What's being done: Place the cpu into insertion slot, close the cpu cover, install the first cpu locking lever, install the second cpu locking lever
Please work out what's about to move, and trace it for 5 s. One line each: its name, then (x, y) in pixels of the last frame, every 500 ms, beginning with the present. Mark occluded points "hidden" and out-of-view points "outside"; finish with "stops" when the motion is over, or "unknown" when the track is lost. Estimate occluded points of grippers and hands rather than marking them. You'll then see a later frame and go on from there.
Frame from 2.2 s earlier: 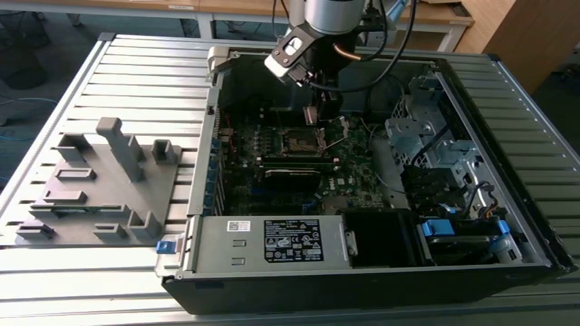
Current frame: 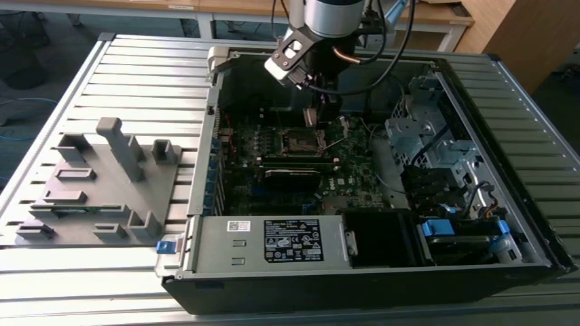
silver CPU chip: (317, 116) (317, 117) (317, 117) (316, 118) (315, 119) (313, 121) (312, 122) stops

